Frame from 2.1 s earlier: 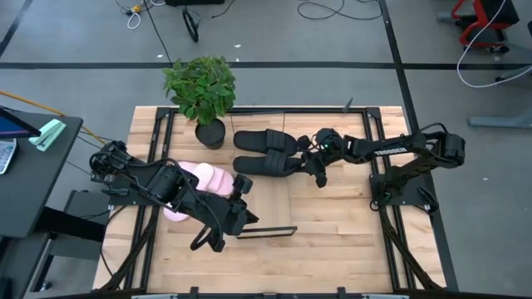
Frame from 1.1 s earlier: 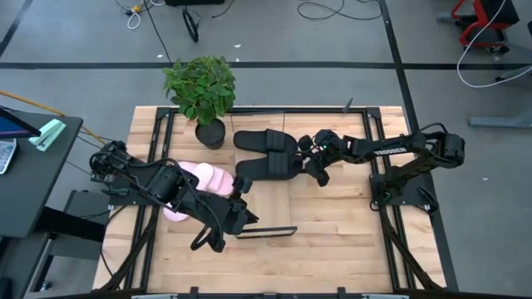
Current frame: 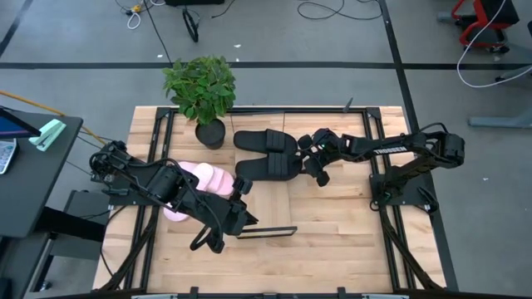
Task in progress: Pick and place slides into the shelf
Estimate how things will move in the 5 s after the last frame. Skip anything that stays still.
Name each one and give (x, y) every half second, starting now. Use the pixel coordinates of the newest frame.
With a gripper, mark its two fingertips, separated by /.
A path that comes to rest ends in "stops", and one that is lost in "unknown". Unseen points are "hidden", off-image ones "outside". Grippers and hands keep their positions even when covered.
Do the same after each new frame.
robot's left gripper: (258, 220)/(257, 221) (258, 219)/(257, 222) (259, 219)/(257, 222) (258, 219)/(257, 222) (259, 219)/(257, 222) (256, 220)/(255, 222) (240, 229)/(239, 230) (218, 203)/(217, 203) (207, 185)/(207, 186) (199, 177)/(199, 180) (197, 186)/(197, 188)
robot's right gripper: (297, 172)/(293, 163) (298, 174)/(292, 162) (299, 174)/(292, 160) (299, 175)/(292, 160) (300, 174)/(294, 159) (307, 175)/(302, 157) (324, 195)/(321, 183) (327, 199)/(327, 198) (323, 195)/(323, 194) stops

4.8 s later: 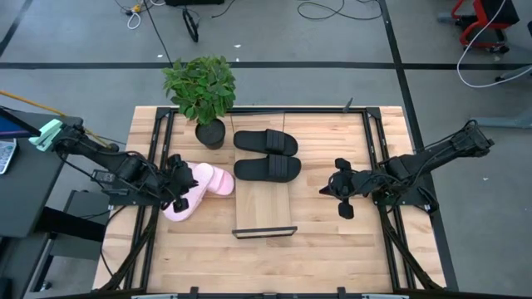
robot's left gripper: (198, 182)/(199, 184) (195, 180)/(195, 181) (190, 173)/(190, 174) (192, 178)/(192, 178) (194, 181)/(194, 181) (206, 196)/(206, 196) (211, 188)/(211, 188) stops
robot's right gripper: (320, 192)/(320, 192) (320, 199)/(320, 198) (316, 205)/(316, 205) (315, 206)/(315, 205) (314, 196)/(314, 196) (311, 186)/(311, 185) stops

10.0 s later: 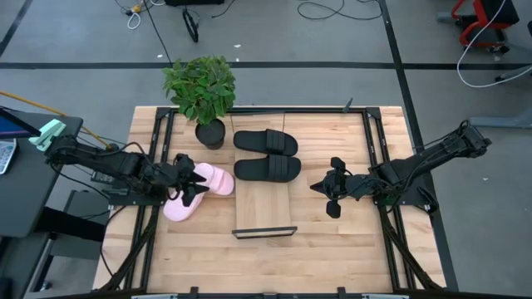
pink slide sandal: (189, 192) (189, 192) (189, 192) (189, 191) (189, 190) (189, 189) (188, 188) (188, 186) (196, 184) (207, 182) (218, 182)
robot's left gripper: (207, 180)/(210, 189) (205, 177)/(209, 188) (200, 178)/(205, 189) (198, 179)/(206, 190) (196, 179)/(204, 190) (197, 178)/(205, 189) (199, 181)/(203, 187) (201, 181)/(204, 186) (198, 177)/(201, 181) (204, 174)/(207, 178) (210, 183)/(213, 187)

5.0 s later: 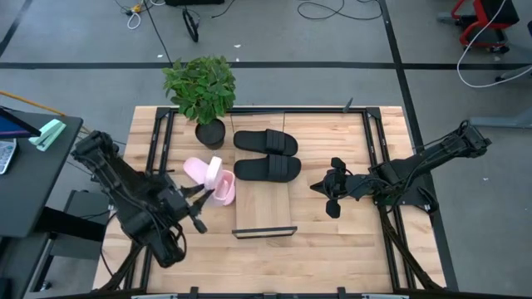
pink slide sandal: (218, 182) (224, 185) (224, 184) (232, 184) (246, 182) (261, 179) (272, 175) (283, 165) (294, 161) (295, 156) (298, 156)
robot's left gripper: (210, 183)/(213, 187) (218, 187)/(221, 190) (216, 184)/(218, 187) (224, 184)/(226, 187) (236, 190)/(239, 193) (252, 175)/(255, 177) (263, 176)/(266, 177) (274, 160)/(277, 161) (285, 158)/(288, 159) stops
robot's right gripper: (311, 188)/(311, 187) (311, 188)/(311, 187) (312, 188)/(312, 187) (312, 189)/(312, 189) (310, 195)/(310, 195) (311, 198)/(311, 197) (317, 197)/(317, 196) (319, 209)/(319, 207) (317, 194)/(316, 186) (317, 188)/(317, 178) (325, 183)/(327, 175)

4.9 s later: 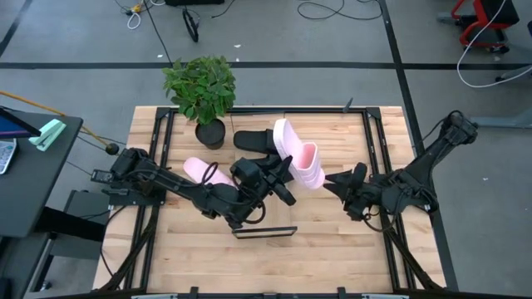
pink slide sandal: (298, 155) (298, 159) (302, 159) (305, 159) (295, 167) (285, 190) (282, 201) (274, 205) (270, 212) (269, 216) (269, 216)
robot's left gripper: (288, 155)/(290, 157) (289, 156)/(292, 158) (297, 154)/(300, 157) (299, 155)/(302, 157) (285, 162)/(295, 173) (274, 178)/(282, 190) (273, 184)/(280, 196) (274, 187)/(281, 198) (271, 191)/(278, 201) stops
robot's right gripper: (324, 185)/(325, 177) (327, 187)/(329, 180) (323, 186)/(325, 178) (322, 176)/(323, 174) (323, 174)/(323, 173) (320, 196)/(320, 195) (315, 197)/(315, 196) (308, 201)/(307, 200) (300, 209)/(299, 208) (298, 214)/(297, 213) (298, 213)/(297, 212)

